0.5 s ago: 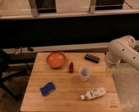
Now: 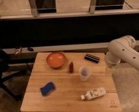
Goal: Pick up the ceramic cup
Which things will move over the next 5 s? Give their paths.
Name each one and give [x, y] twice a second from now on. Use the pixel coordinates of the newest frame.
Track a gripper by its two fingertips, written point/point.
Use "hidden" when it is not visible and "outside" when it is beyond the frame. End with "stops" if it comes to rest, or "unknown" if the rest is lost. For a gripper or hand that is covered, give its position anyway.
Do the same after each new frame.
robot's right gripper: [107, 81]/[103, 65] [107, 81]/[103, 65] [107, 81]/[103, 65] [107, 81]/[103, 65] [107, 81]/[103, 65] [107, 81]/[103, 65] [103, 82]/[99, 66] [102, 83]/[96, 67] [99, 84]/[94, 69] [98, 86]/[91, 71] [96, 87]/[89, 72]

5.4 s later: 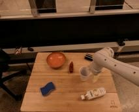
translucent white cup: [85, 74] [86, 74] [86, 74] [86, 74] [87, 74] [86, 74] [87, 71] [85, 69] [84, 68] [83, 67] [82, 67]
robot's right gripper: [94, 87]/[86, 73] [93, 88]/[85, 74] [93, 88]/[85, 75] [94, 88]/[85, 75] [94, 89]/[86, 75] [92, 85]/[87, 79] [89, 80]/[89, 79] [89, 78]/[88, 77] [88, 77]/[87, 76] [87, 76]/[86, 76] [86, 76]/[85, 75]

